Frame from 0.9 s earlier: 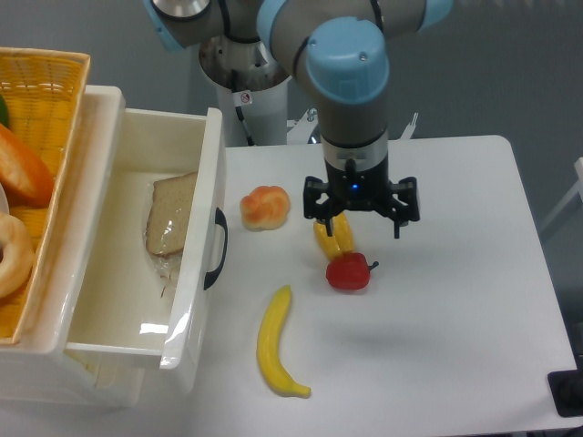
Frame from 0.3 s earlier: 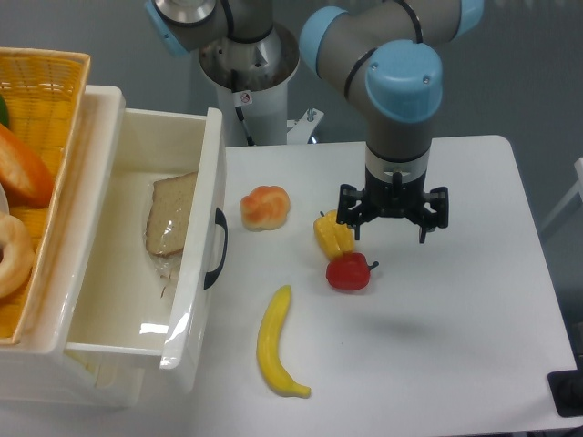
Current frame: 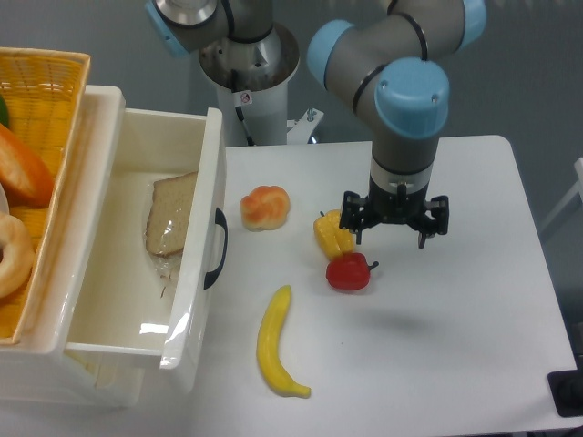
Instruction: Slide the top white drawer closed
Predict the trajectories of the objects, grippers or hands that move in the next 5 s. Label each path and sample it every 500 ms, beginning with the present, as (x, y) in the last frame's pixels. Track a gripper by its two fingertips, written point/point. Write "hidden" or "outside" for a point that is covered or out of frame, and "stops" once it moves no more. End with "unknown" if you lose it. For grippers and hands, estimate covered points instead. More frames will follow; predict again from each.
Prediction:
top white drawer: (151, 244) (151, 244) (151, 244) (151, 244) (151, 244) (148, 243) (136, 242) (113, 241) (94, 240) (88, 239) (83, 239)
bagged bread slice: (171, 215) (171, 215) (171, 215) (171, 215) (171, 215) (168, 215) (157, 214) (134, 213) (115, 212) hidden hidden
gripper: (417, 242)/(360, 238) (405, 257)/(352, 252) (360, 271)/(309, 270) (311, 277)/(262, 274) (294, 276)/(243, 271) (285, 277)/(234, 271) (276, 277)/(224, 270) (249, 277)/(196, 269) (230, 279)/(176, 269) (225, 279)/(172, 268) (219, 278)/(166, 267)

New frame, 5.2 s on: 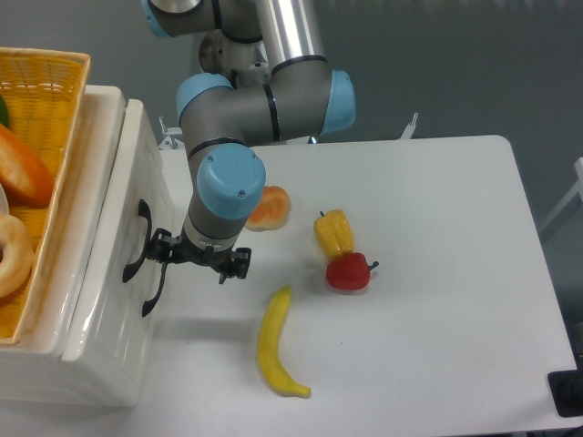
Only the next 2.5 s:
gripper: (218, 278)/(165, 267) (215, 278)/(162, 267) (224, 280)/(170, 270) (314, 276)/(260, 270) (387, 247)/(332, 235) (434, 175)/(380, 158)

